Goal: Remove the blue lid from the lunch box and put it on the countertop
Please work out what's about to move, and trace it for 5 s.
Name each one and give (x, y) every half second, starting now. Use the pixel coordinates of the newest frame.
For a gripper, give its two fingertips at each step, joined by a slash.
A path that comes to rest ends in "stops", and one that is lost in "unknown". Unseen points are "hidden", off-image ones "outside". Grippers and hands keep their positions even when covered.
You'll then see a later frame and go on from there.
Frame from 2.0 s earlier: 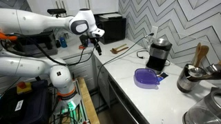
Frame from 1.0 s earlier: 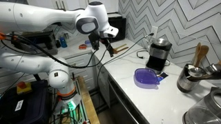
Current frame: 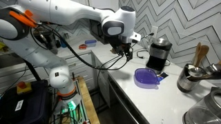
gripper: (128, 61)/(122, 54) (128, 62)/(122, 55) (137, 73)/(131, 64) (147, 82)/(140, 73) (159, 88)/(150, 78) (158, 89)/(151, 79) (156, 90)/(150, 81) (155, 86)/(153, 83) (155, 85)/(153, 81) (157, 86)/(151, 76) (155, 83)/(152, 78)

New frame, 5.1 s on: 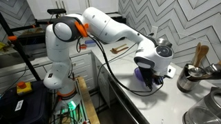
purple-blue plastic lid: (146, 75) (148, 73) (146, 71) (141, 68) (133, 70) (129, 80) (133, 92) (141, 100) stops
gripper: (154, 83)/(153, 79) (155, 80)/(154, 79) (155, 79)/(154, 78) (149, 73)/(148, 73) (141, 77)/(141, 76) (137, 89)/(136, 88) (143, 103)/(142, 102) (149, 110)/(148, 109) (147, 113)/(147, 111) (146, 112)/(146, 110) (147, 114)/(146, 105)

